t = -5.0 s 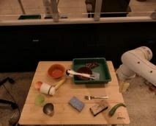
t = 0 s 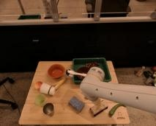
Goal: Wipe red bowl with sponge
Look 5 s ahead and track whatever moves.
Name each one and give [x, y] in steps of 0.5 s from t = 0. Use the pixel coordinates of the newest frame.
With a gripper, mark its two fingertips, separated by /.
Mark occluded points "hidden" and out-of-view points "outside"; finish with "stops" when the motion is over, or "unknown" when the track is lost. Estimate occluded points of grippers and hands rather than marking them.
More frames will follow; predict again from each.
robot's right gripper: [98, 106]/[82, 93] [93, 108]/[77, 96] [88, 109]/[72, 97] [82, 104]/[72, 97] [82, 104]/[72, 93] [81, 108]/[73, 92] [76, 111]/[72, 94] [75, 110]/[74, 92] [75, 110]/[76, 92] [74, 110]/[76, 94] [74, 111]/[77, 95]

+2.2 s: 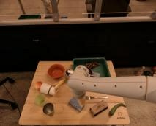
blue sponge: [77, 104] [77, 104] [77, 104] [76, 104] [76, 104] [76, 104] [76, 103] [75, 101] [73, 99] [72, 97] [71, 96]
robot's right gripper: [82, 106]/[71, 92] [79, 110]/[73, 93] [75, 111]/[73, 93] [75, 110]/[75, 92] [75, 110]/[77, 93] [74, 110]/[77, 94] [75, 112]/[77, 96] [75, 108]/[77, 100] [76, 104]/[76, 102] [76, 105]/[77, 103] [77, 102]/[77, 100]

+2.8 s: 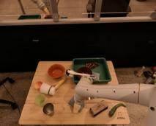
blue sponge: [76, 103] [75, 102] [74, 100] [73, 98] [72, 96] [71, 95] [69, 93] [68, 91] [67, 89] [66, 88] [65, 86]
robot's right gripper: [74, 111]/[77, 95] [75, 110]/[77, 98] [76, 104]/[76, 102] [76, 105]/[76, 103] [76, 103]/[77, 101] [76, 102]/[77, 100] [74, 99]/[75, 97] [73, 97]/[73, 94] [69, 92]/[69, 91] [67, 90]/[67, 89] [65, 87]/[65, 86]

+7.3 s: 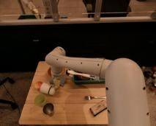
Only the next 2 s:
blue sponge: [58, 81] [56, 81] [54, 83] [53, 78] [52, 74]
robot's right gripper: [58, 83]/[58, 82] [56, 83]/[56, 82] [54, 84]/[55, 83] [54, 79]/[55, 79] [52, 75]/[52, 74]

